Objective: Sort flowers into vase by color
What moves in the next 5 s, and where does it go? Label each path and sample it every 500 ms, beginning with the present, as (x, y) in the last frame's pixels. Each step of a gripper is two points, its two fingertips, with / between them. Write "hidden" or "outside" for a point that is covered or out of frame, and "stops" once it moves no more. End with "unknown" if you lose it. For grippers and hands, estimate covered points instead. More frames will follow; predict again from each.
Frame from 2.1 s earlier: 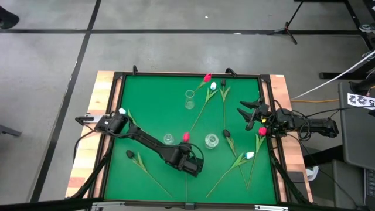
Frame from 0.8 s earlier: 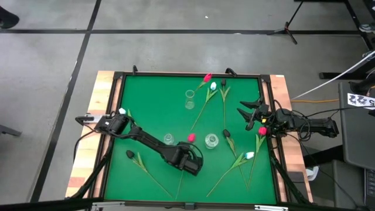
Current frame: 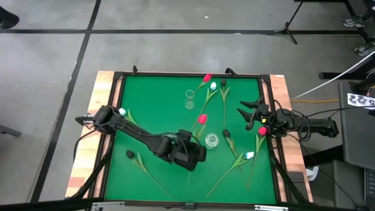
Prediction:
red tulip: (196, 147) (193, 117) (193, 93) (196, 76) (198, 62) (196, 67) (193, 73) (192, 76) (193, 79) (195, 85) (195, 87)
robot's left gripper: (197, 144)/(198, 144) (193, 113)/(193, 113) (188, 85)/(188, 85) (203, 72)/(203, 72) (195, 63)/(196, 63) (188, 70)/(188, 70) (190, 75)/(190, 75) (193, 79)/(193, 79) (192, 81)/(193, 81) (195, 89)/(195, 90) (191, 83)/(195, 90)

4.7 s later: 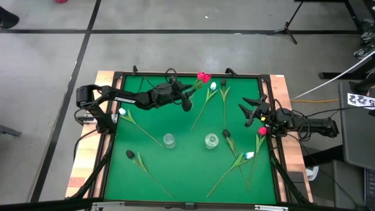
red tulip: (257, 154) (257, 154) (257, 154) (257, 154) (257, 154) (257, 154) (257, 153) (255, 151) (250, 147) (245, 129) (233, 115)
robot's left gripper: (194, 86)/(196, 90) (188, 82)/(192, 89) (184, 80)/(188, 85) (179, 78)/(184, 84) (177, 79)/(182, 85) (177, 79)/(182, 85) (177, 79)/(182, 85) (177, 78)/(181, 84) (177, 79)/(182, 84) (182, 85)/(185, 91) (185, 95)/(185, 101)
robot's right gripper: (238, 105)/(242, 99) (238, 107)/(241, 101) (245, 116)/(247, 110) (241, 138)/(244, 134) (251, 148)/(257, 145) (254, 148)/(261, 145) (254, 153)/(260, 150) (256, 151)/(257, 151) (247, 146)/(248, 146) (241, 128)/(241, 128) (232, 109)/(232, 109)

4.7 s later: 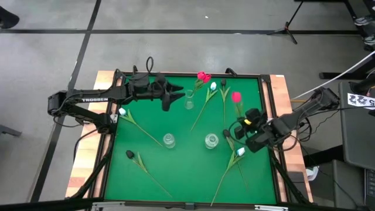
red tulip: (243, 121) (226, 111) (209, 101) (201, 96) (200, 96) (199, 99) (198, 101) (197, 101) (197, 101) (197, 98) (195, 89)
robot's left gripper: (184, 88)/(185, 94) (186, 95)/(185, 101) (187, 95)/(185, 102) (191, 101)/(190, 108) (196, 104)/(195, 111) (197, 102)/(196, 109) (197, 103)/(196, 108) (197, 105)/(196, 106) (197, 105)/(197, 106) (197, 104)/(197, 105) (196, 99)/(196, 99)
robot's right gripper: (237, 118)/(238, 118) (223, 105)/(223, 104) (205, 98)/(205, 97) (199, 99)/(199, 98) (198, 99)/(198, 98) (197, 100)/(197, 99) (195, 101)/(196, 100) (195, 101)/(195, 101) (195, 102)/(195, 101) (194, 106)/(196, 100) (195, 105)/(197, 99)

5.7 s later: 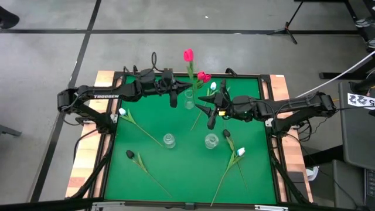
red tulip: (191, 76) (186, 73) (184, 76) (185, 79) (188, 83) (189, 87) (187, 86) (186, 88) (185, 93) stops
robot's left gripper: (192, 84)/(192, 84) (186, 75)/(186, 75) (184, 78)/(184, 78) (187, 83)/(187, 83) (188, 87)/(188, 87) (189, 91)/(189, 91) (186, 90)/(189, 95) (178, 89)/(181, 97) (161, 102)/(165, 109) (133, 116)/(142, 116) (131, 120)/(139, 116)
robot's right gripper: (196, 104)/(198, 98) (196, 105)/(199, 98) (196, 105)/(199, 99) (197, 106)/(199, 100) (197, 106)/(199, 100) (197, 106)/(199, 100) (197, 107)/(199, 101) (197, 109)/(199, 103) (201, 112)/(203, 106) (203, 113)/(205, 107) (205, 114)/(207, 108)

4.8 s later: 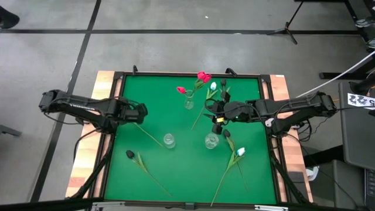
white tulip: (138, 125) (138, 125) (138, 125) (139, 124) (142, 118) (145, 111) (154, 95) (158, 95) (161, 101) (165, 108) (167, 113)
robot's left gripper: (131, 118)/(140, 115) (131, 122)/(139, 117) (133, 126)/(141, 121) (135, 126)/(139, 123) (137, 123)/(138, 123) (144, 111)/(144, 111) (157, 93)/(158, 93) (160, 93)/(161, 93) (162, 105)/(162, 105) (167, 109)/(167, 109) (169, 112)/(169, 112)
robot's right gripper: (204, 114)/(206, 108) (205, 115)/(206, 109) (206, 117)/(207, 111) (206, 117)/(207, 111) (206, 116)/(208, 110) (205, 114)/(207, 108) (202, 112)/(204, 106) (215, 99)/(218, 93) stops

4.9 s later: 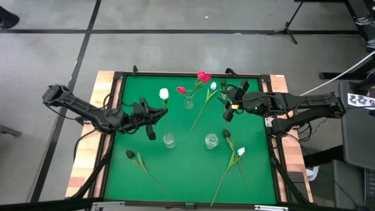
white tulip: (166, 112) (171, 116) (171, 124) stops
robot's left gripper: (168, 110)/(168, 110) (173, 116)/(174, 116) (173, 115)/(174, 121) (161, 107)/(165, 115) (156, 105)/(159, 112) (155, 105)/(159, 112) (154, 106)/(159, 112) (153, 103)/(158, 109) stops
robot's right gripper: (217, 97)/(221, 92) (217, 97)/(221, 92) (217, 100)/(220, 94) (216, 102)/(220, 97) (209, 105)/(213, 101) (208, 121)/(206, 115) (210, 115)/(206, 111) (205, 116)/(202, 112) (208, 113)/(204, 109) (215, 103)/(212, 98) (209, 96)/(206, 92)

